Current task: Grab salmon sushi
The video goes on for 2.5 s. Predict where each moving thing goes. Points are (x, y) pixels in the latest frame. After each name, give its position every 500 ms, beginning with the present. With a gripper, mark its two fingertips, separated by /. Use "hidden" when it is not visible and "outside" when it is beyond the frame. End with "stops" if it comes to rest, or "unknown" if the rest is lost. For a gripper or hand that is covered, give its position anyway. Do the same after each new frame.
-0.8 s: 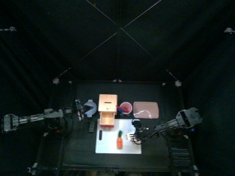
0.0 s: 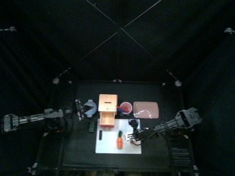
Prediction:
right gripper: (125, 139)/(125, 135) (124, 129)/(124, 127) (125, 122)/(125, 122) (127, 125)/(127, 124) (129, 131)/(128, 130) (130, 138)/(129, 136)

